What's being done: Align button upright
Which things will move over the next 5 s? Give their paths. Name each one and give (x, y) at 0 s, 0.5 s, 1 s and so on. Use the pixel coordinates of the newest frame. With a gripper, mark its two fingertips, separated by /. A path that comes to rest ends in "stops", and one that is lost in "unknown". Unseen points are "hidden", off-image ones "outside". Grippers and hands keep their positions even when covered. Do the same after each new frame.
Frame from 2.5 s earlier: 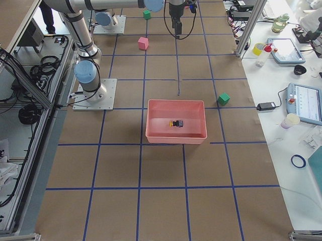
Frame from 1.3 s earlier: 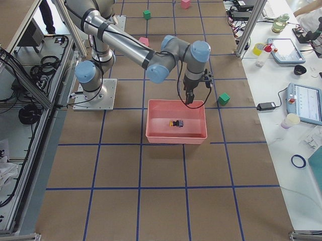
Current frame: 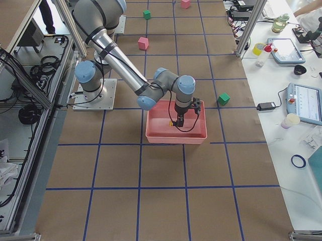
yellow-capped black push button: (177, 124) (177, 124) (177, 124) (177, 124) (177, 123) (177, 120) (179, 104) (182, 80) (185, 55) (184, 46) (181, 49)
robot's right gripper: (179, 113)/(179, 126) (180, 114)/(180, 127) (180, 116)/(181, 129) (179, 116)/(179, 129) (178, 118)/(178, 128) (178, 120)/(178, 125) (186, 100)/(187, 106) (193, 61)/(194, 66) (189, 45)/(189, 49) (185, 44)/(186, 48) (182, 47)/(183, 51)

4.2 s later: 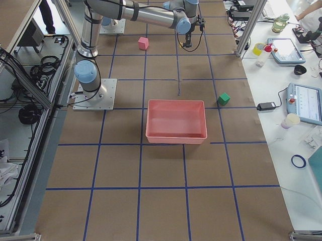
yellow-capped black push button: (186, 45) (183, 48) (180, 51) stops
robot's left gripper: outside outside outside outside outside outside (175, 4)/(175, 9) (175, 20)/(176, 25) (173, 35)/(175, 40) (174, 44)/(175, 49) (174, 49)/(176, 55)
robot's right gripper: (187, 43)/(187, 47) (184, 45)/(184, 49) (181, 48)/(181, 52) (179, 50)/(179, 54) (182, 43)/(183, 50) (187, 37)/(189, 47) (178, 28)/(180, 38) stops

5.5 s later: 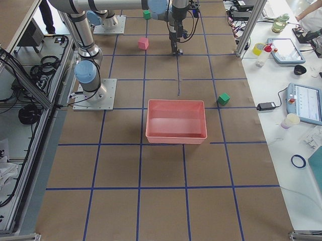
yellow-capped black push button: (178, 52) (174, 51) (171, 47) (168, 44) (168, 45) (168, 46) (170, 46) (171, 47) (172, 47) stops
robot's left gripper: (173, 52)/(174, 55) (169, 51)/(170, 54) (166, 47)/(168, 50) (164, 43)/(167, 46) (163, 45)/(167, 47) (164, 46)/(168, 48) (166, 45)/(171, 47) (169, 46)/(174, 47) stops

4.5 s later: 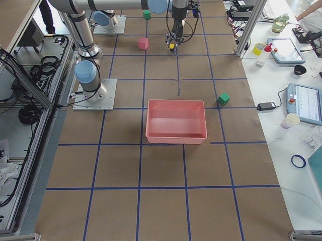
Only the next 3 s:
robot's left gripper: (169, 48)/(174, 49) (169, 47)/(176, 48) (170, 44)/(179, 45) (175, 31)/(186, 32) (176, 16)/(184, 18) outside/(183, 1) outside

